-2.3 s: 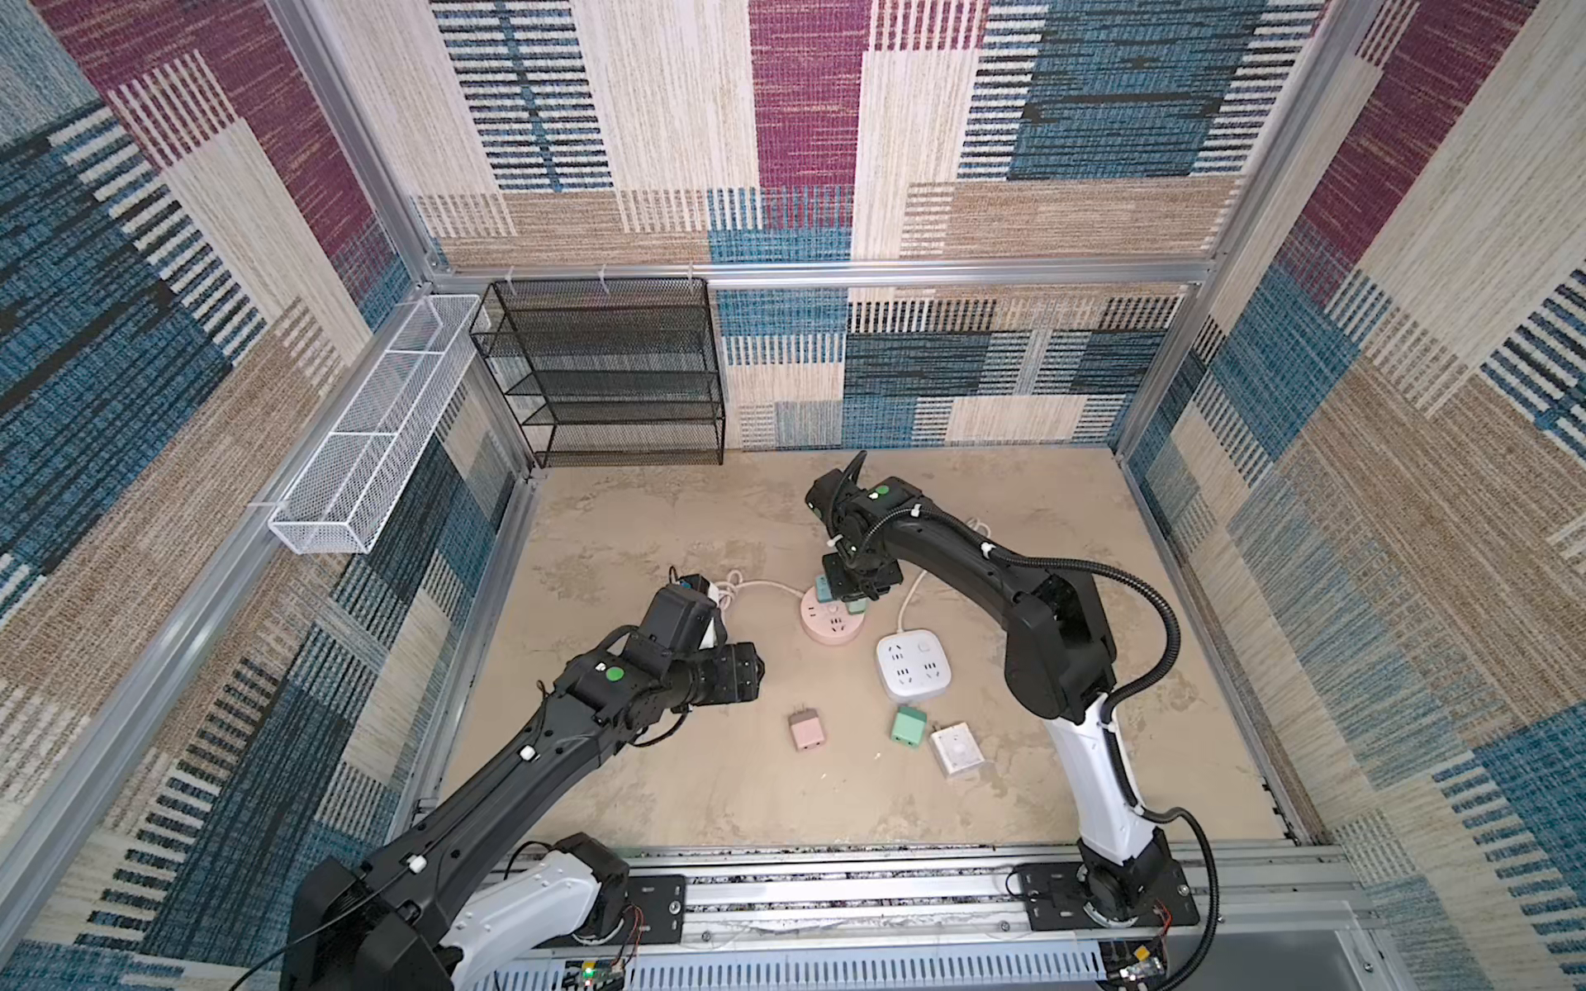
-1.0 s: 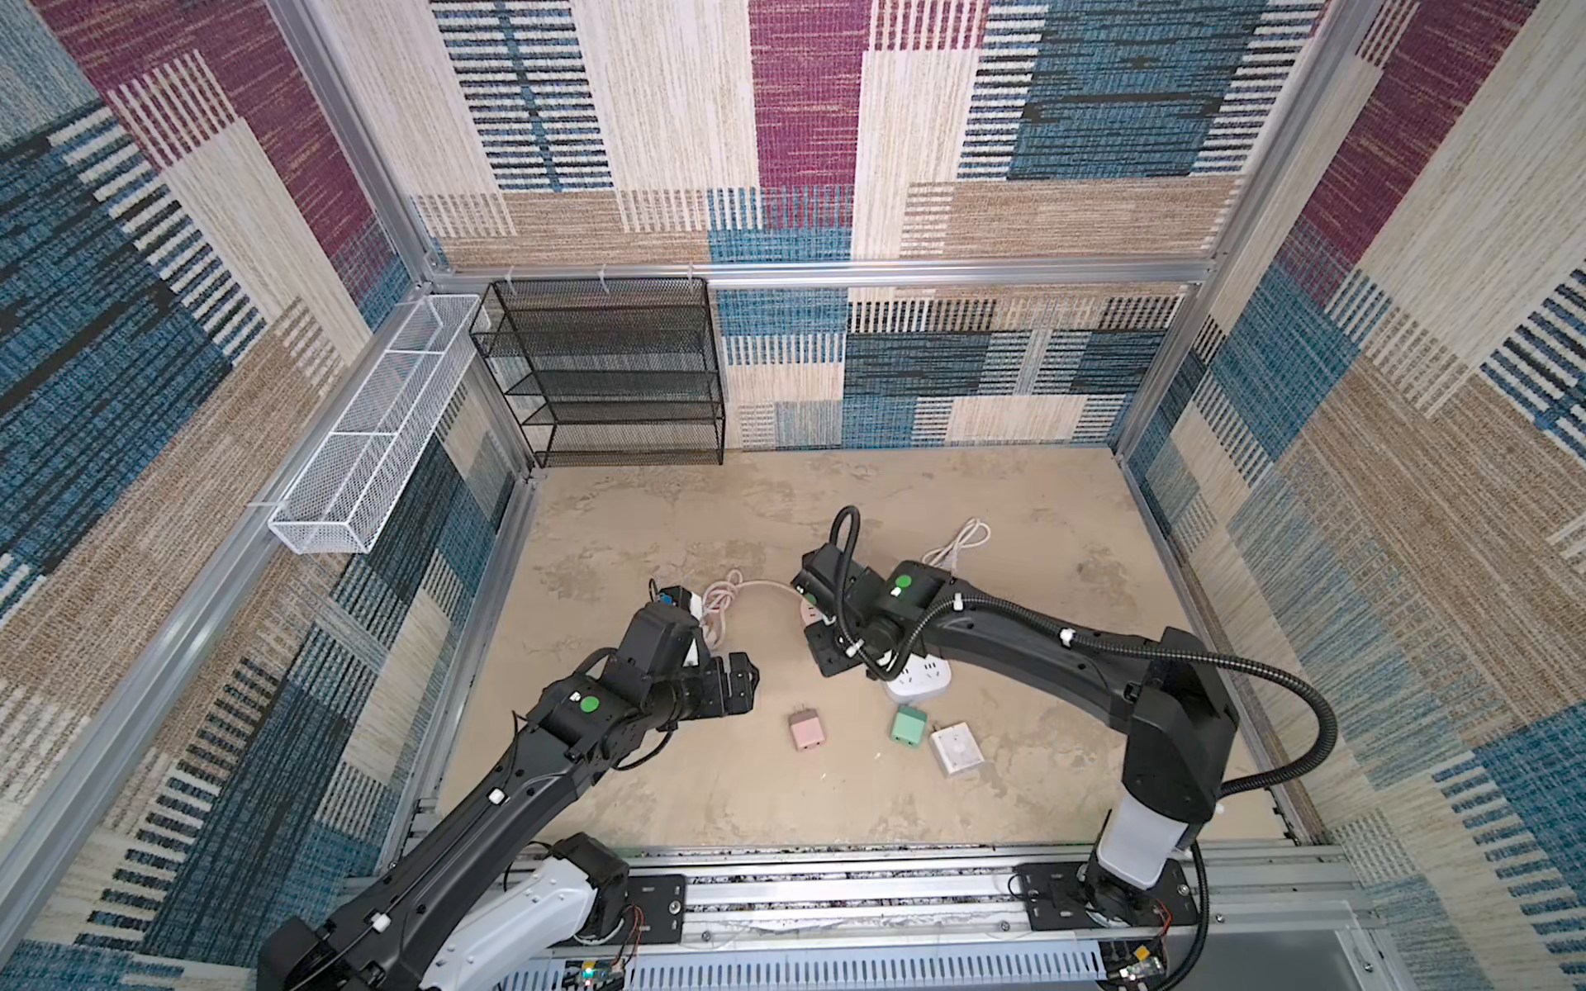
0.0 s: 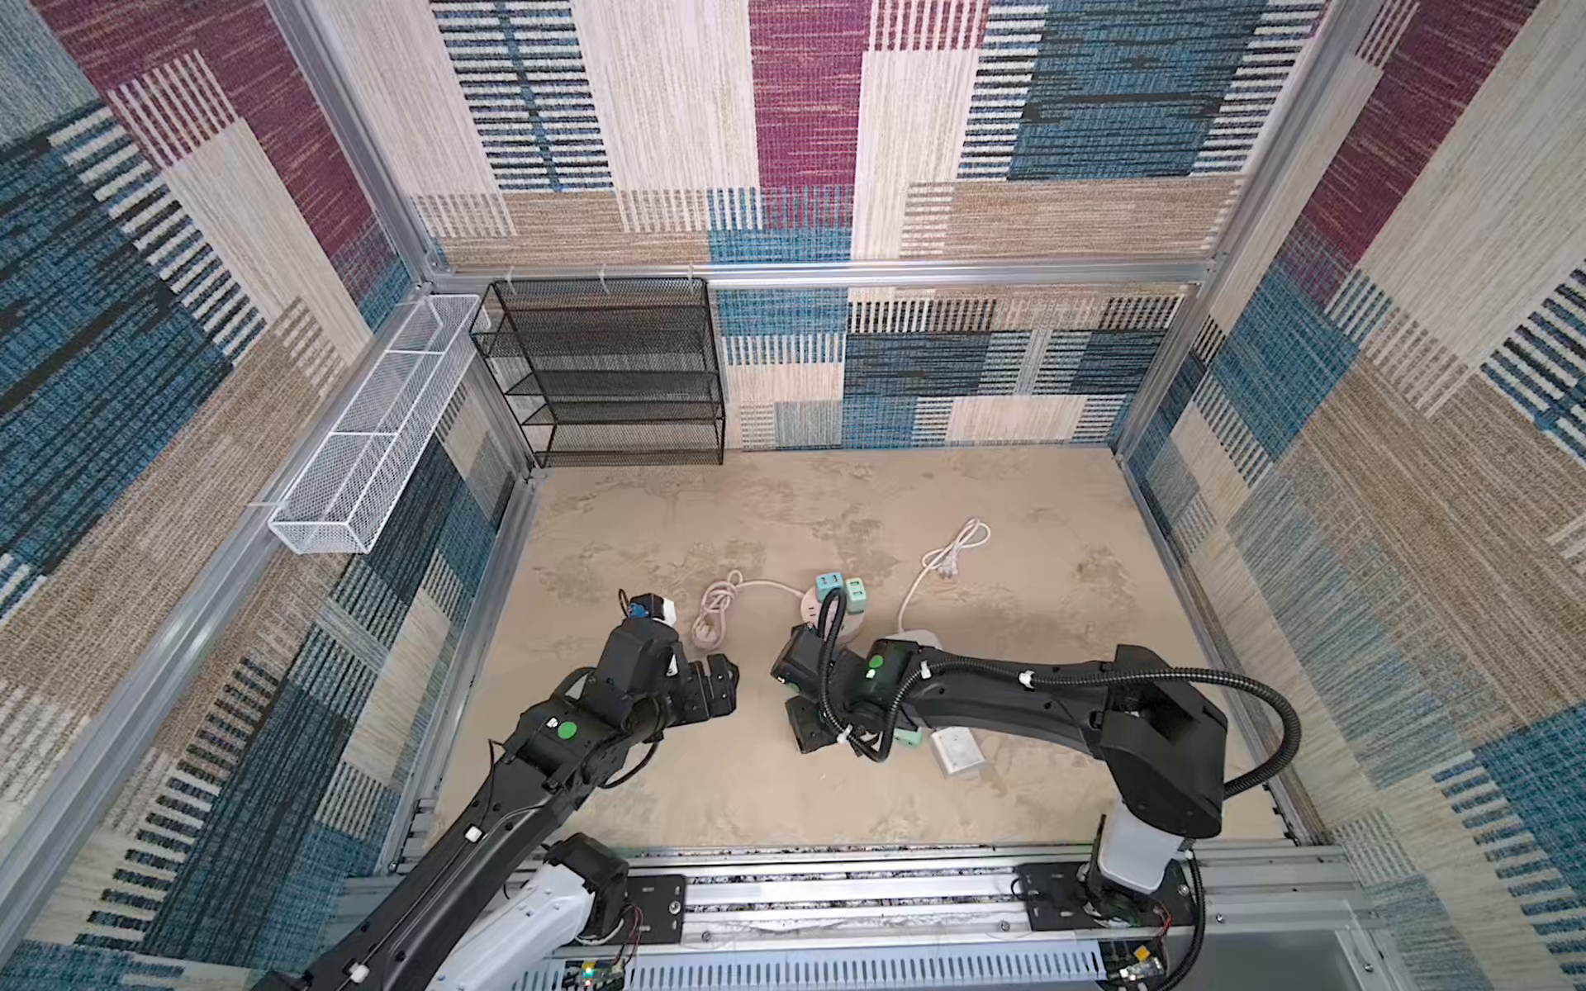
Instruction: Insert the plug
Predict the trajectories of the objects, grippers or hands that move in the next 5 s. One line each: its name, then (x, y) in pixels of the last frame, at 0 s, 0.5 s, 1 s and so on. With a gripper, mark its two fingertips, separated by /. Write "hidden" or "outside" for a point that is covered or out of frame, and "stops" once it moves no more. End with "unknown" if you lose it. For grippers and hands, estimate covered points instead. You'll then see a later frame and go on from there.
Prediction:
robot's left gripper: (672, 685)/(736, 672) (669, 689)/(731, 674) (679, 694)/(738, 677) (693, 692)/(749, 677) (694, 687)/(747, 673) (739, 699)/(779, 686) (766, 702)/(794, 692) (774, 706)/(795, 697) (780, 706)/(793, 701) (781, 701)/(793, 696) (768, 674)/(781, 668)
robot's right gripper: (796, 730)/(832, 717) (796, 738)/(830, 725) (793, 742)/(826, 729) (795, 743)/(823, 732) (804, 743)/(828, 729) (791, 734)/(813, 717) (783, 728)/(804, 709) (777, 727)/(797, 708) (777, 730)/(797, 711) (777, 729)/(800, 706) (784, 666)/(818, 643)

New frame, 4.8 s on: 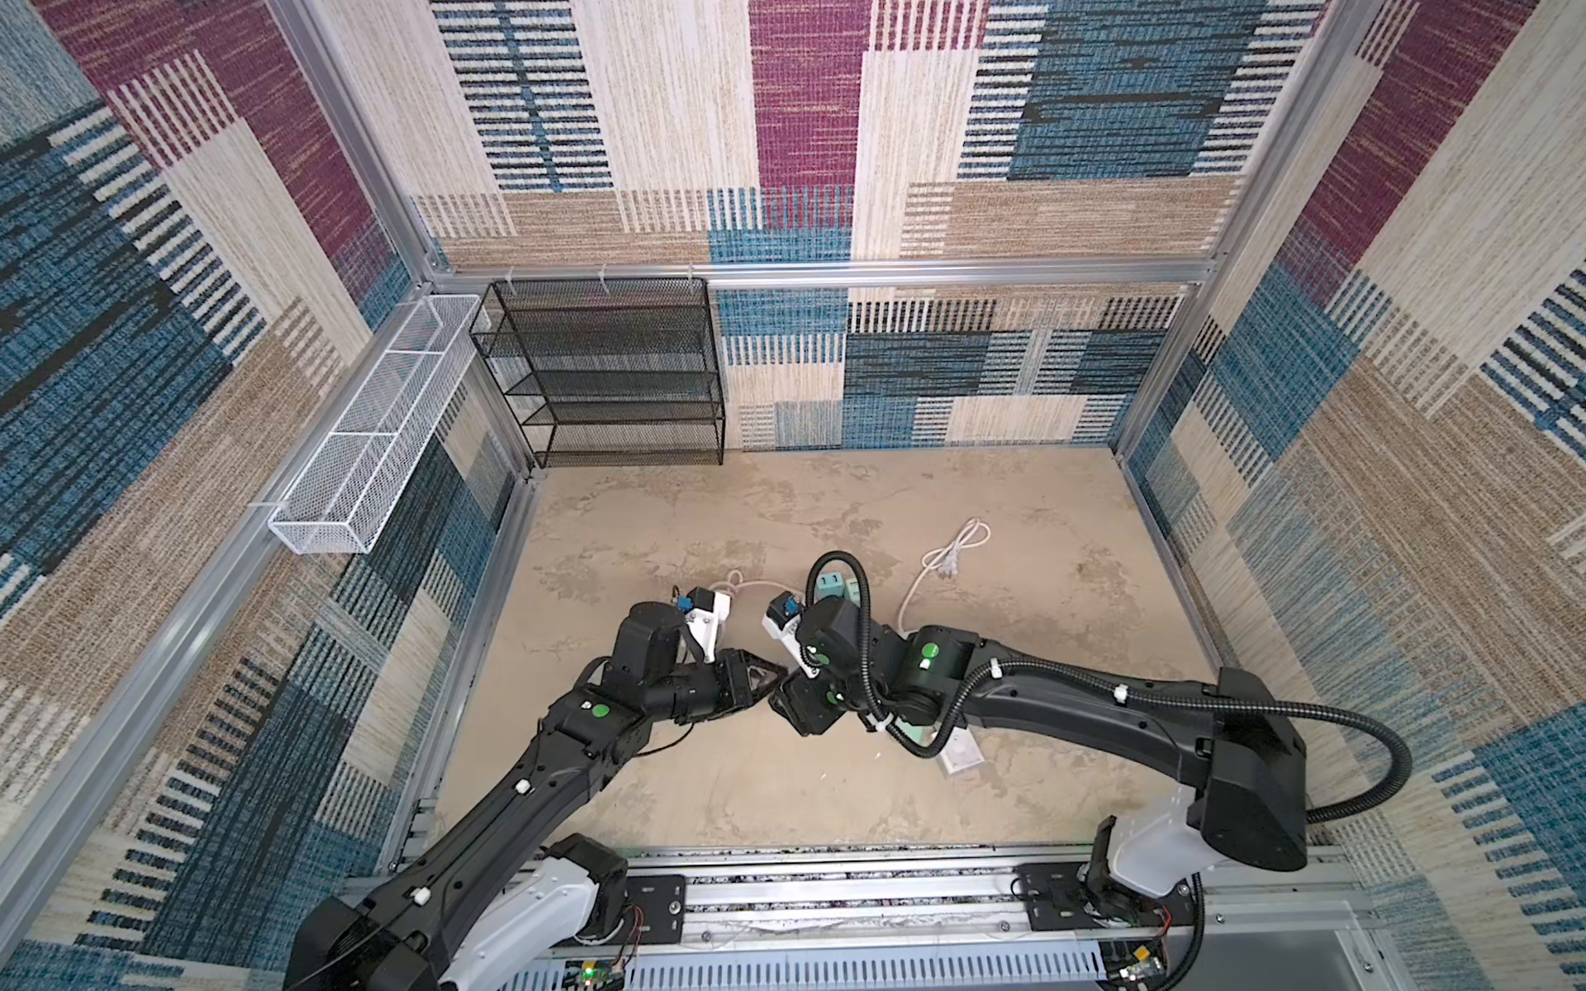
pink plug adapter: hidden (773, 679) (756, 647) (760, 630) (767, 613) (772, 604) (769, 596) (773, 592) (791, 585) (816, 573) (825, 560)
robot's left gripper: (773, 680)/(786, 675) (756, 673)/(768, 665) (739, 645)/(747, 635) (748, 632)/(752, 621) (755, 615)/(756, 604) (760, 608)/(761, 597) (761, 602)/(760, 593) (761, 619)/(764, 586) (704, 628)/(739, 593) (667, 666)/(721, 638) (668, 668)/(728, 643)
robot's right gripper: (772, 701)/(805, 675) (807, 627)/(845, 612) (818, 629)/(841, 627) (811, 625)/(824, 628) (788, 620)/(795, 627) (770, 615)/(776, 622) (764, 605)/(766, 610) (766, 601)/(770, 606) (784, 598)/(793, 601) (820, 584)/(832, 584) (817, 568)/(831, 568)

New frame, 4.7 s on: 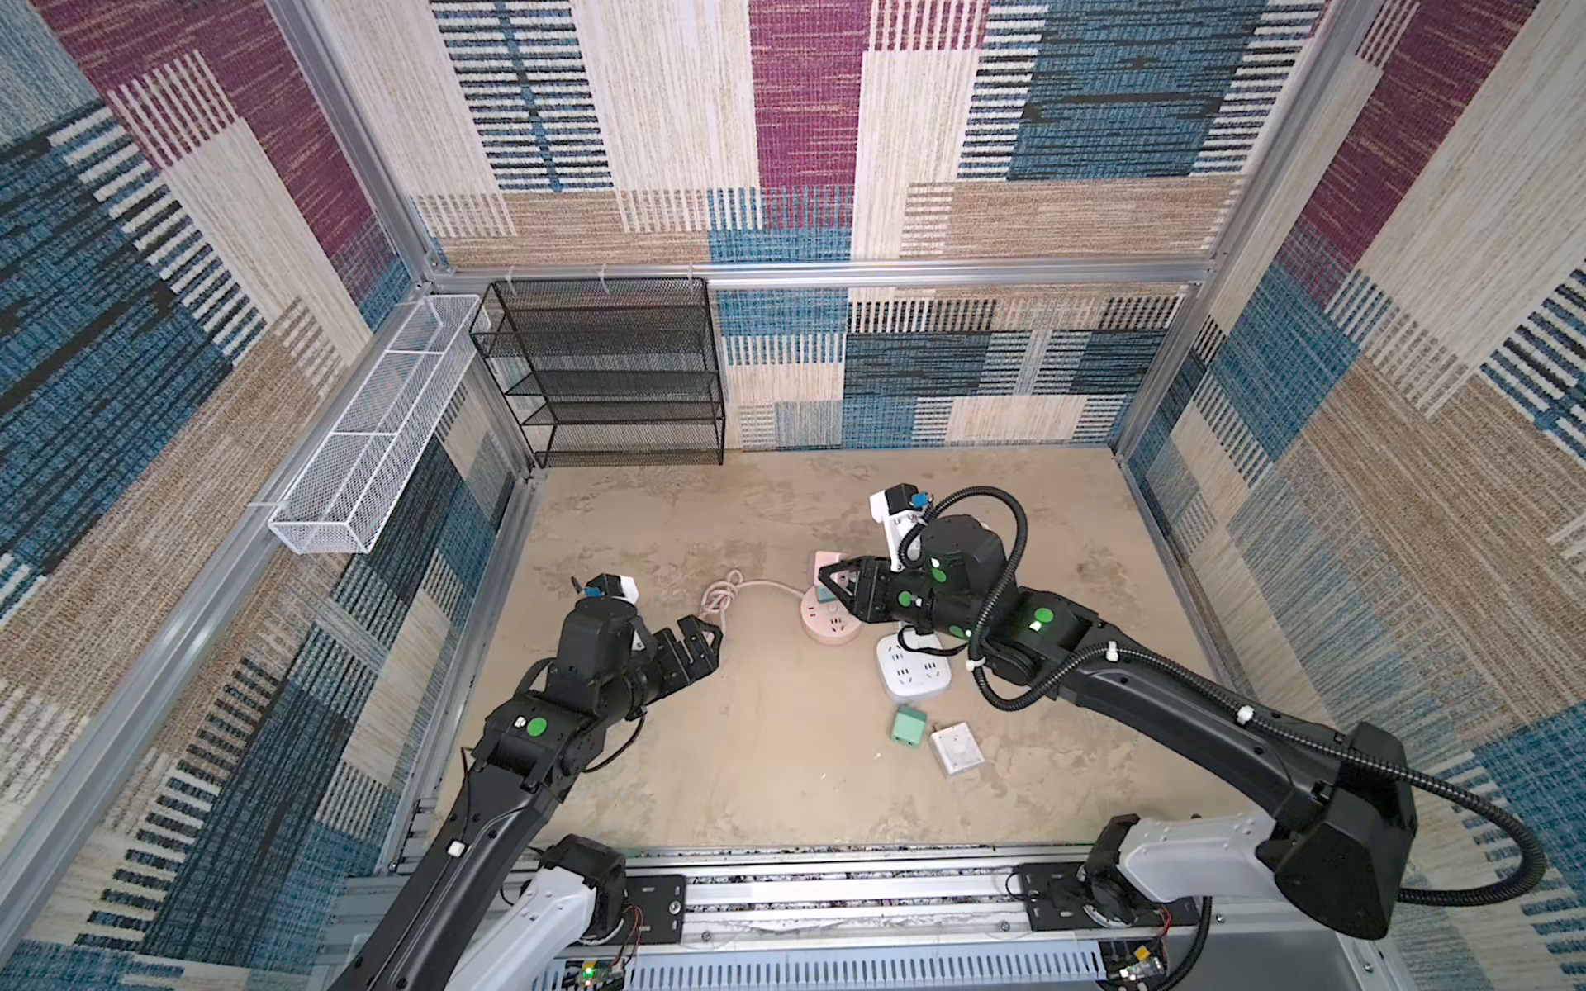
robot's left gripper: (663, 662)/(719, 632) (665, 669)/(726, 645) (668, 677)/(727, 655) (678, 678)/(734, 657) (680, 681)/(735, 662) (680, 682)/(735, 663) (682, 682)/(736, 663) (685, 681)/(738, 662) (685, 682)/(738, 663) (690, 680)/(742, 661) (701, 676)/(752, 658)
robot's right gripper: (820, 574)/(833, 575) (817, 563)/(833, 561) (801, 553)/(818, 551) (793, 559)/(809, 555) (805, 588)/(821, 583) (805, 594)/(821, 591) stops

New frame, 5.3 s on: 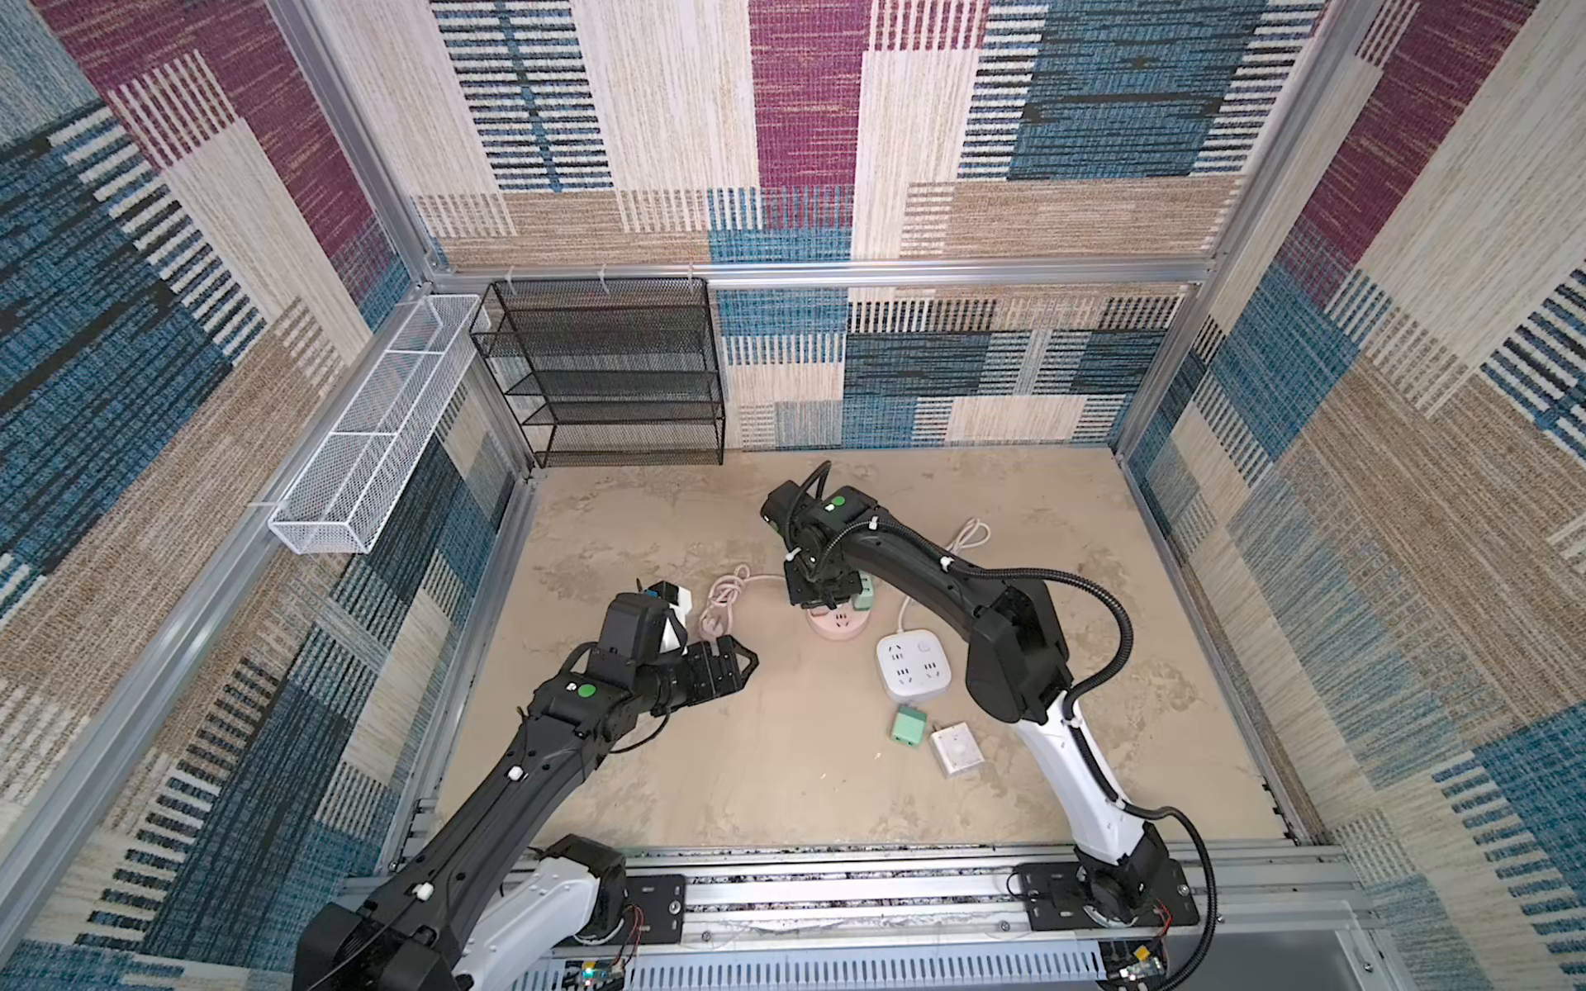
robot's right gripper: (810, 608)/(826, 605) (812, 612)/(827, 609) (811, 609)/(826, 606) (808, 618)/(841, 612) (839, 583)/(865, 579) (868, 576)/(873, 575) (861, 583)/(866, 582) (858, 589)/(862, 588) (852, 572)/(872, 568) (873, 620)/(895, 616) (869, 734)/(893, 732)

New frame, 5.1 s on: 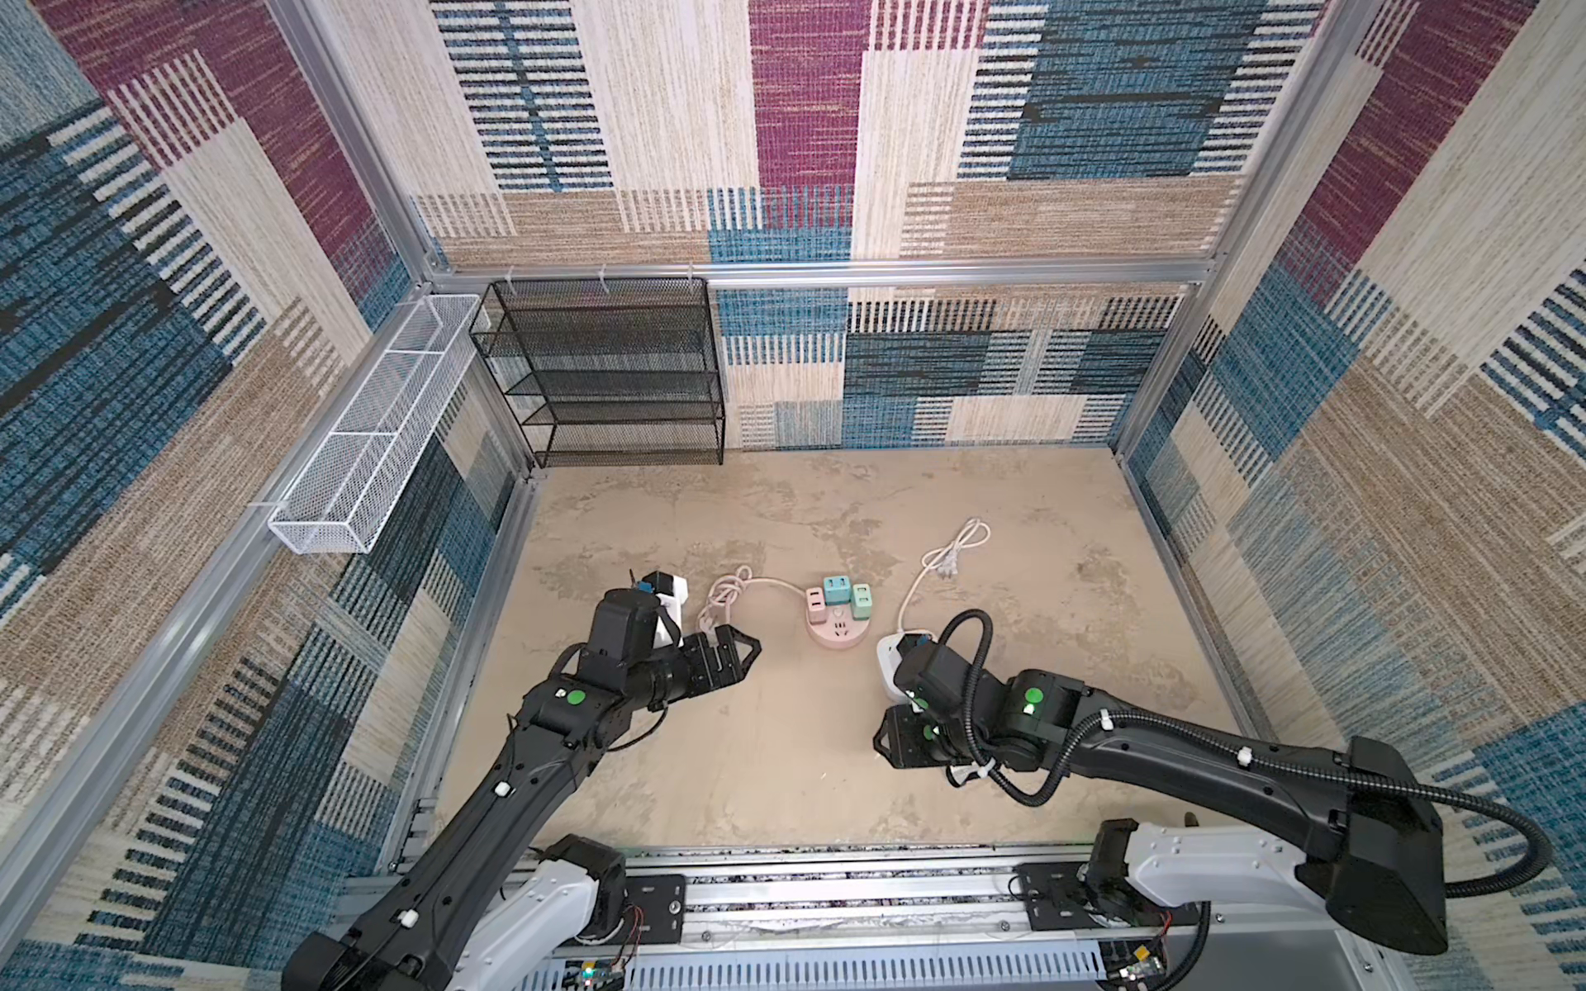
green plug adapter: hidden (909, 726) (909, 726) (909, 726) hidden hidden hidden hidden hidden hidden (838, 717)
robot's left gripper: (707, 665)/(759, 647) (711, 662)/(762, 645) (710, 660)/(761, 643) (709, 657)/(760, 641) (707, 659)/(758, 643) (707, 665)/(757, 649) (711, 668)/(761, 652) (714, 670)/(764, 655) (732, 682)/(780, 668) (768, 694)/(812, 685) (789, 699)/(825, 693)
robot's right gripper: (875, 744)/(899, 743) (896, 771)/(924, 772) (900, 758)/(933, 762) (908, 739)/(945, 745) (888, 723)/(927, 727) (890, 730)/(925, 733) (887, 729)/(920, 732) (885, 732)/(918, 734) (890, 733)/(910, 734) (856, 732)/(879, 724) (825, 726)/(847, 713)

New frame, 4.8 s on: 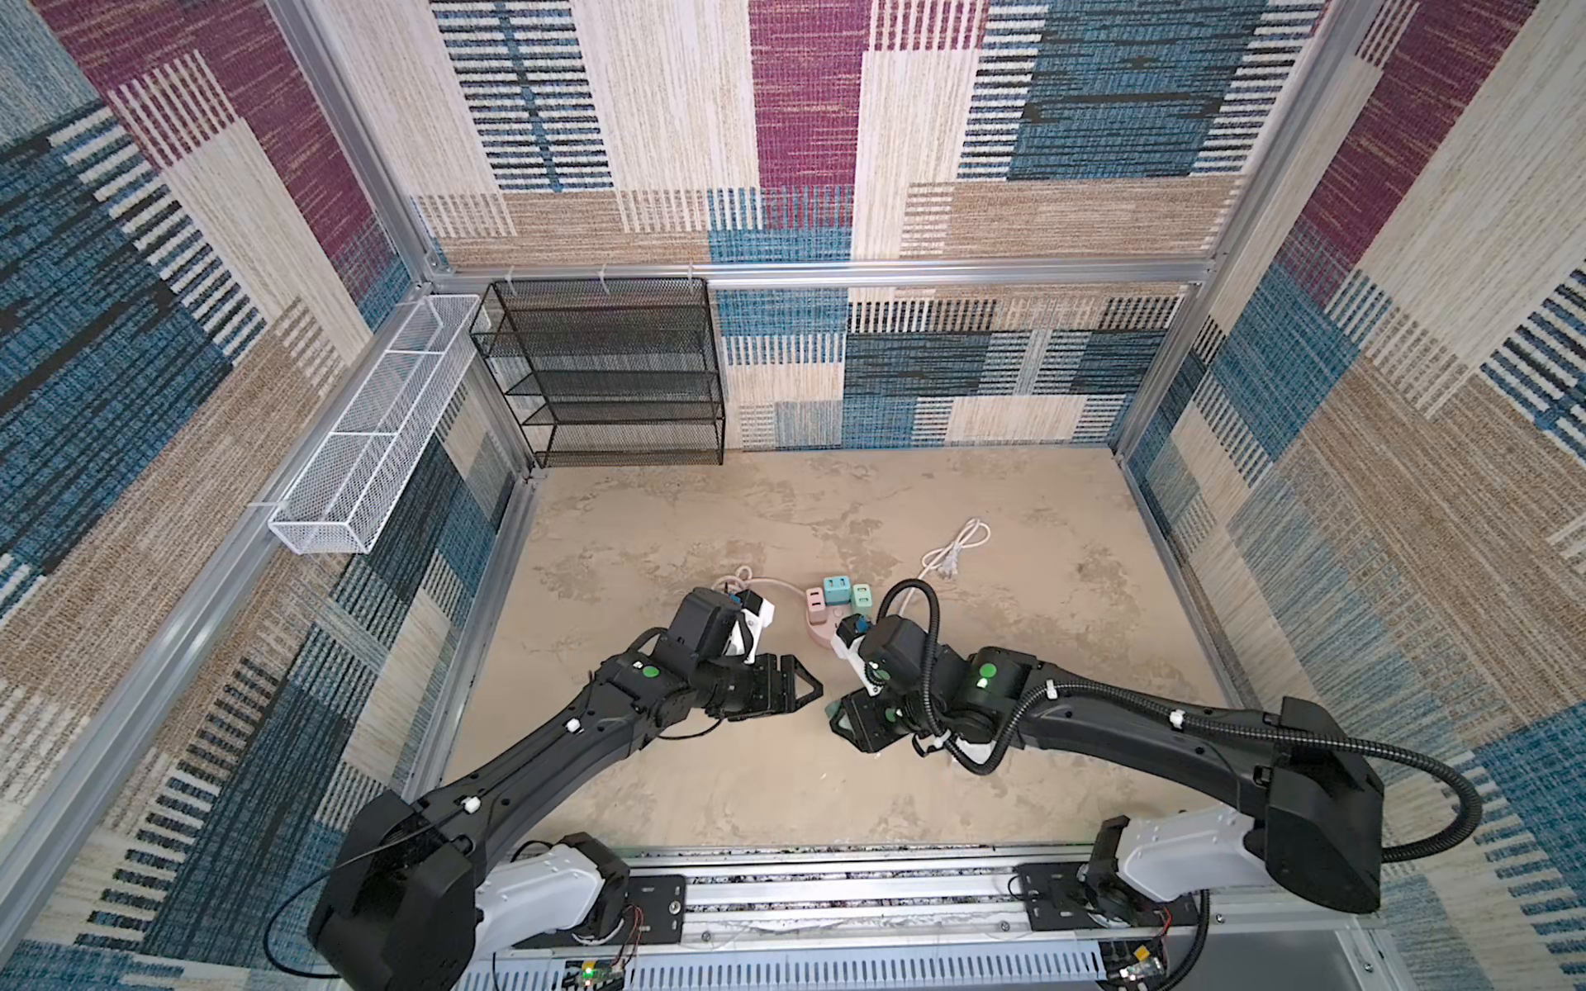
green plug adapter: (842, 718) (830, 714) (826, 710) (825, 709) (826, 706) (829, 702) (832, 701) (834, 699) (838, 690) (842, 667) (838, 642)
robot's left gripper: (783, 698)/(822, 691) (806, 699)/(831, 694) (816, 698)/(833, 693) (818, 696)/(835, 691) (819, 694)/(835, 688) (815, 692)/(838, 685) (820, 693)/(837, 688) (829, 690)/(839, 686) (829, 680)/(838, 674) (831, 659)/(836, 648) (829, 640)/(827, 625)
robot's right gripper: (833, 727)/(855, 716) (818, 720)/(839, 707) (814, 718)/(835, 704) (814, 717)/(835, 702) (815, 712)/(836, 697) (819, 713)/(840, 698) (820, 710)/(840, 695) (821, 708)/(842, 692) (826, 688)/(862, 667) (862, 649)/(894, 627) (854, 654)/(882, 628)

